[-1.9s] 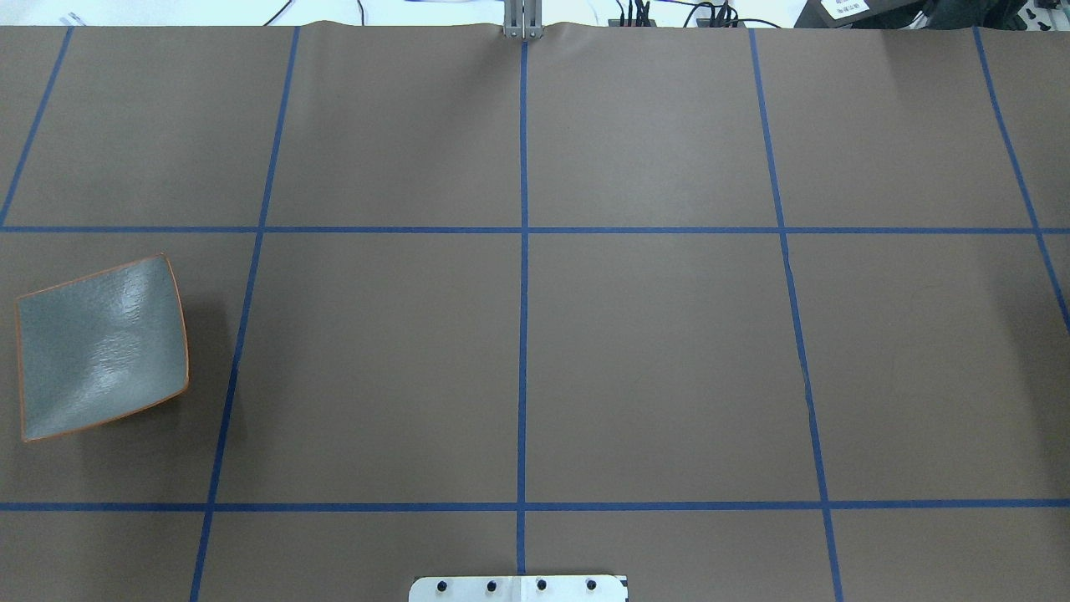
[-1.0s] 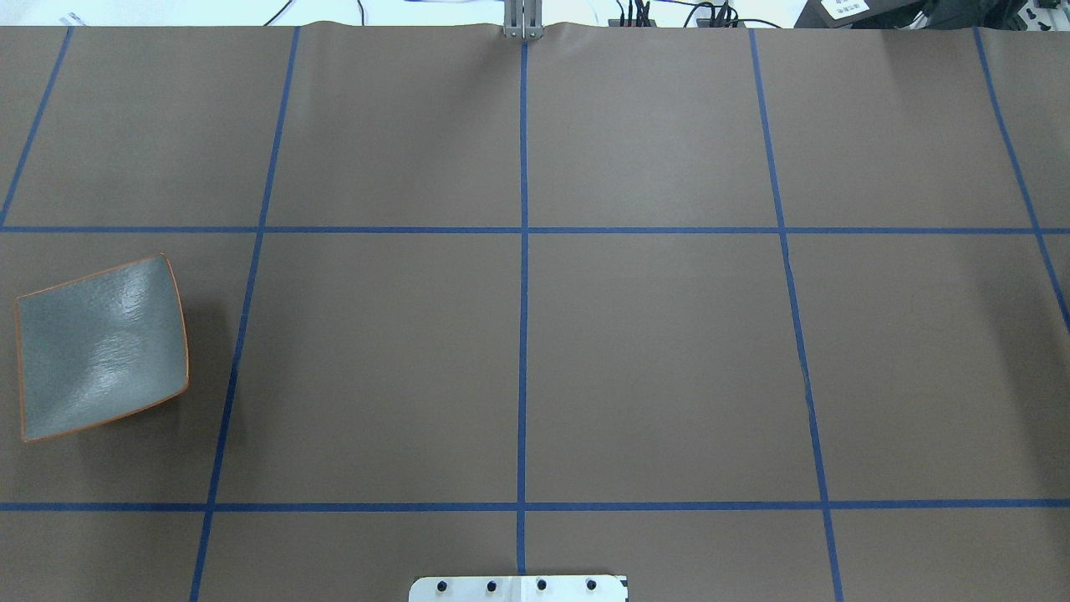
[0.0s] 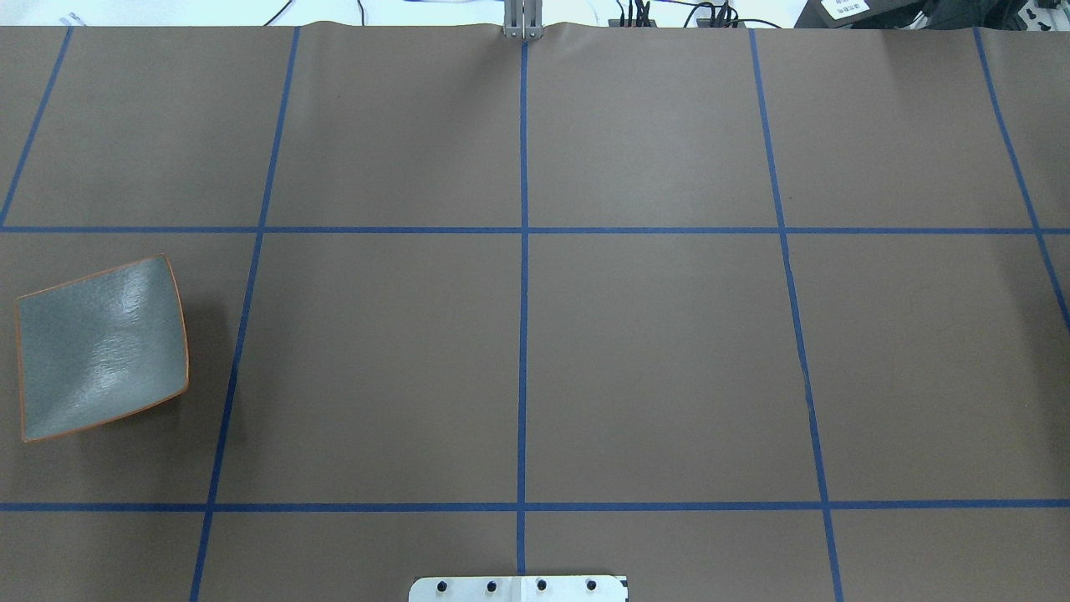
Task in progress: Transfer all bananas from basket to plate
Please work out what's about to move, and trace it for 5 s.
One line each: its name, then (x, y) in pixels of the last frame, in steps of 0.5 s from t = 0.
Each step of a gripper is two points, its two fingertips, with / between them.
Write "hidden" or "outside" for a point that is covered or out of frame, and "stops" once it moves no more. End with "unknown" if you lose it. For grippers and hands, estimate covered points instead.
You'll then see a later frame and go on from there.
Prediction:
slender yellow banana: hidden hidden hidden hidden hidden hidden hidden hidden (976, 105) (921, 112) (815, 124)
robot's left gripper: outside outside outside outside outside outside outside outside outside (127, 81)/(175, 96) (318, 139)/(367, 142)
robot's right gripper: outside outside outside outside outside outside outside outside (1036, 59)/(1064, 65) (909, 50)/(935, 63) (816, 58)/(841, 76)

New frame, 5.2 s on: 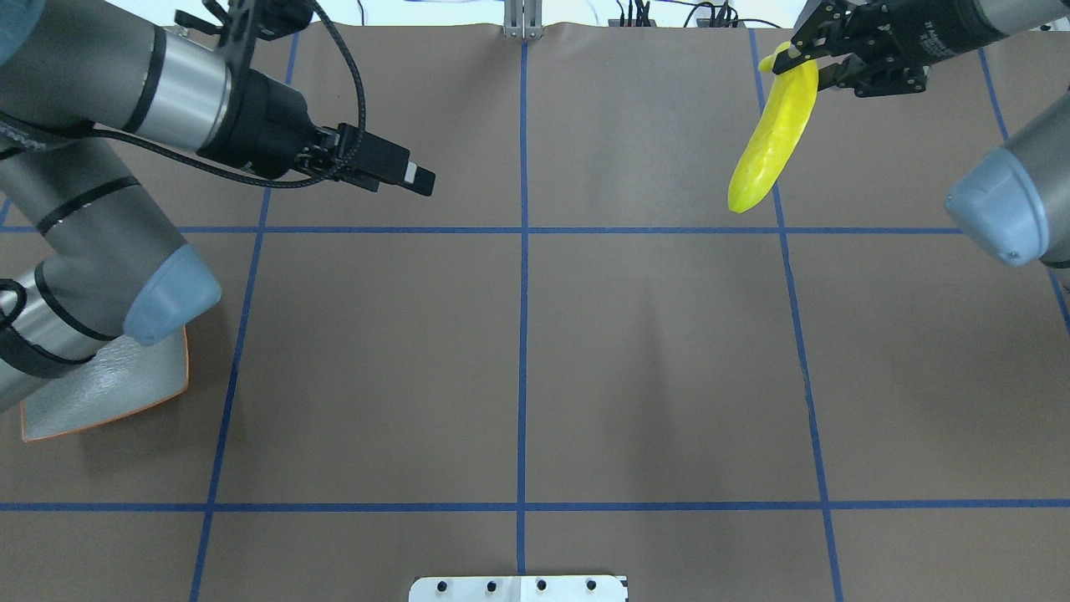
slender yellow banana: (774, 129) (674, 166) (587, 212) (569, 228) (550, 243) (499, 262) (411, 275) (270, 292) (145, 311) (119, 332) (121, 345)
robot's left gripper: (377, 179)/(426, 184) (463, 249)/(516, 259) (507, 273)/(564, 284) (512, 274)/(568, 286) (536, 280)/(561, 286) (508, 289)/(531, 292) (390, 307)/(410, 309) (242, 324)/(260, 329) (133, 339)/(153, 347) (87, 363)/(107, 374) (71, 358)/(102, 381)
robot's right gripper: (777, 69)/(801, 88) (670, 102)/(694, 121) (583, 151)/(609, 169) (552, 174)/(579, 191) (548, 177)/(576, 194) (560, 133)/(623, 173) (663, 127)/(723, 160) (793, 135)/(859, 149) (963, 153)/(1031, 152) outside outside

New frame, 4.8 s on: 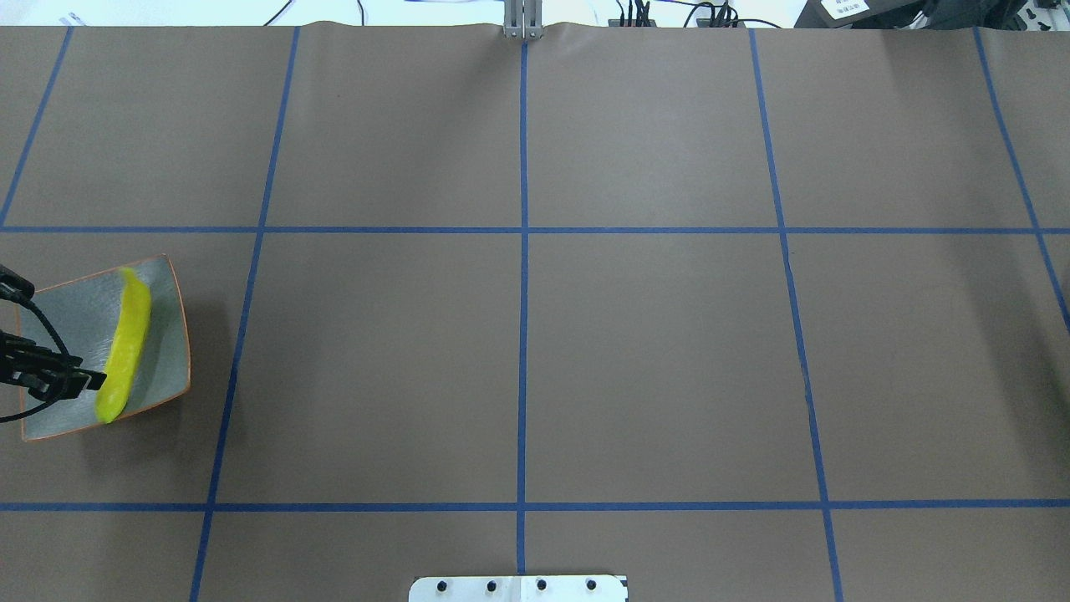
robot's left gripper: (79, 366)/(101, 380) (58, 343)/(100, 379) (54, 333)/(94, 368) (58, 329)/(98, 365) (59, 327)/(99, 363) (59, 327)/(99, 363) (59, 327)/(99, 363) (61, 326)/(101, 362) (73, 319)/(113, 355) (135, 278)/(177, 307) (262, 220)/(307, 237)
robot's right gripper: outside outside outside outside outside outside outside outside outside outside (1068, 86)/outside

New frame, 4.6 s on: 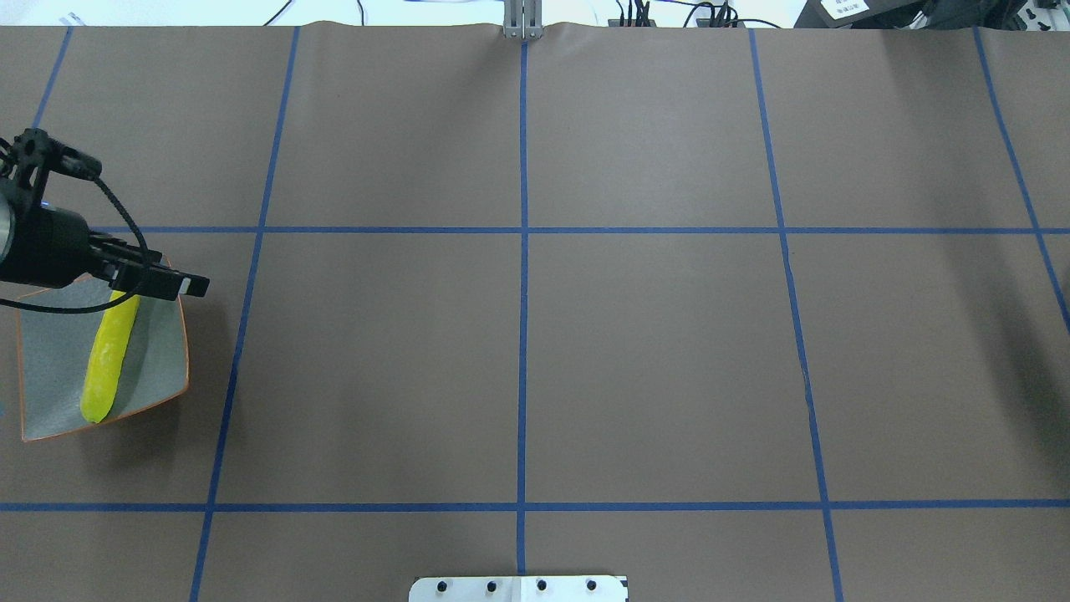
large curved yellow banana: hidden hidden (772, 127) (704, 150) (618, 184) (576, 200) (554, 209) (542, 215) (536, 219) (455, 245) (370, 269)
robot's left gripper: (165, 259)/(209, 284) (315, 219)/(360, 233) (421, 223)/(473, 228) (453, 238)/(507, 244) (473, 255)/(528, 261) (488, 263)/(545, 269) (502, 267)/(557, 273) (536, 283)/(573, 288) (543, 285)/(567, 286) (486, 301)/(508, 302) (362, 334)/(381, 337)
robot's right gripper: outside (1023, 74)/(1051, 89) (854, 58)/(883, 81) (711, 92)/(741, 115) (618, 127)/(651, 147) (571, 141)/(605, 160) (549, 151)/(584, 170) (544, 152)/(580, 172) (540, 138)/(609, 175) (610, 127)/(682, 165) (748, 125)/(816, 148)

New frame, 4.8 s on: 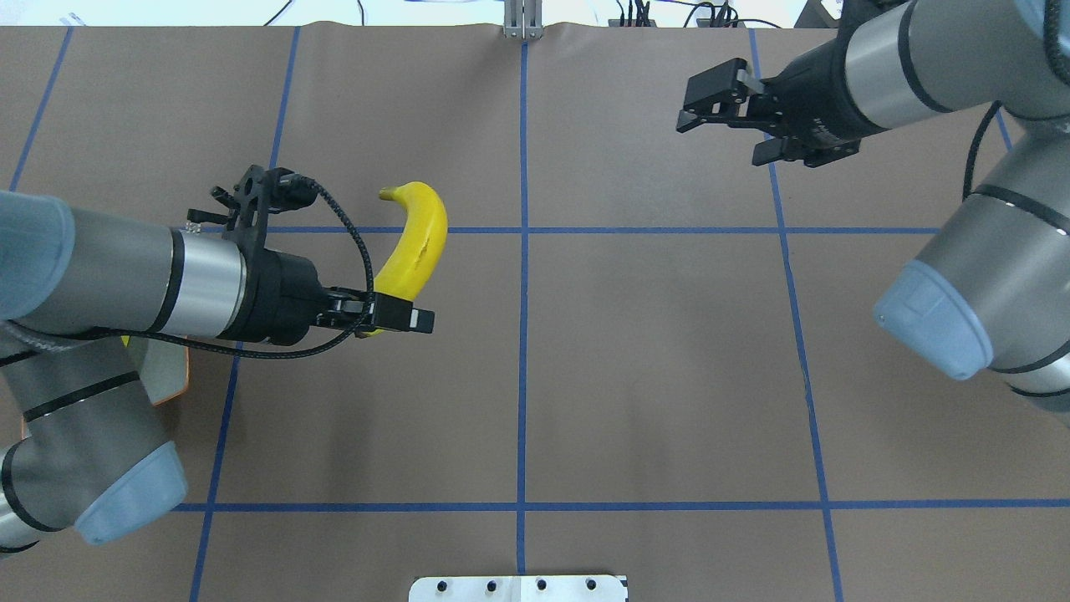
slender yellow banana: (110, 346) (110, 346) (110, 346) (110, 346) (96, 348) (82, 350) stops
large curved yellow banana: (410, 259) (317, 283) (225, 306) (133, 329) (122, 341) (114, 351) stops
robot's left gripper: (416, 319)/(436, 320) (288, 352)/(307, 358) (173, 365)/(191, 376) (108, 383)/(125, 398) (90, 379)/(119, 406) (78, 332)/(117, 373) (101, 292)/(137, 332) (105, 286)/(142, 327) stops
robot's right gripper: (680, 126)/(749, 157) (834, 122)/(902, 137) (971, 109)/(1038, 110) outside outside outside outside outside outside outside outside

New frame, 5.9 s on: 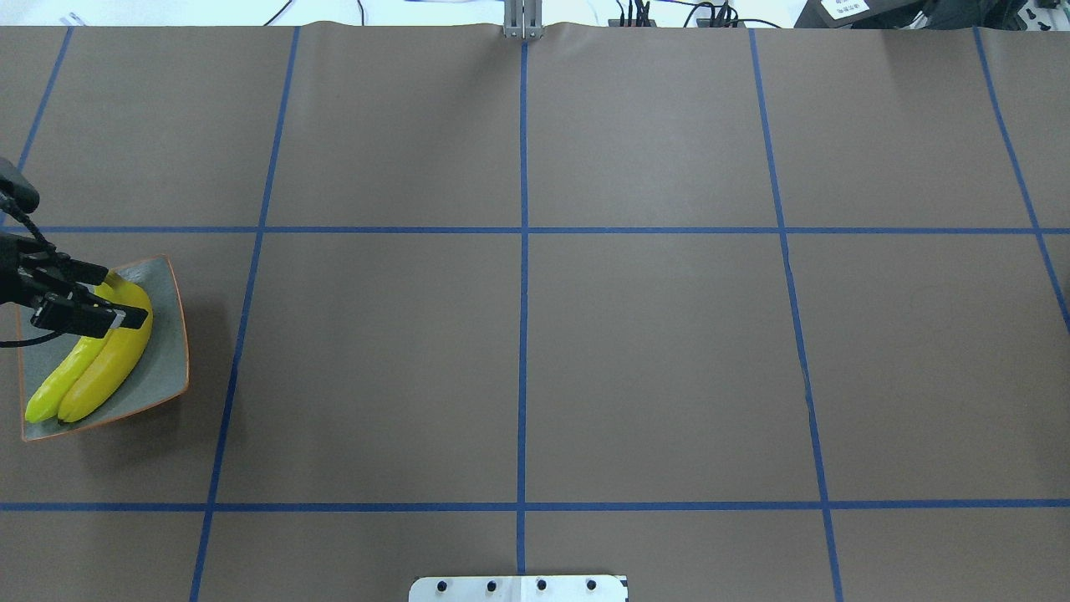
short thick yellow banana: hidden hidden hidden hidden (931, 119) (775, 130) (635, 193) (555, 247) (541, 258) (527, 266) (500, 266)
robot's left gripper: (106, 278)/(143, 318) (107, 279)/(143, 319) (156, 250)/(196, 282) (299, 230)/(344, 247) (433, 244)/(487, 252) (502, 264)/(562, 271) (511, 271)/(572, 279) (514, 275)/(575, 284) (535, 279)/(568, 284) (533, 281)/(558, 284) (439, 281)/(461, 283)
robot's right gripper: outside outside outside outside (906, 78)/(934, 95) (728, 96)/(755, 118) (611, 154)/(640, 177) (551, 200)/(582, 220) (541, 204)/(573, 225) (533, 181)/(597, 222) (611, 150)/(679, 192)

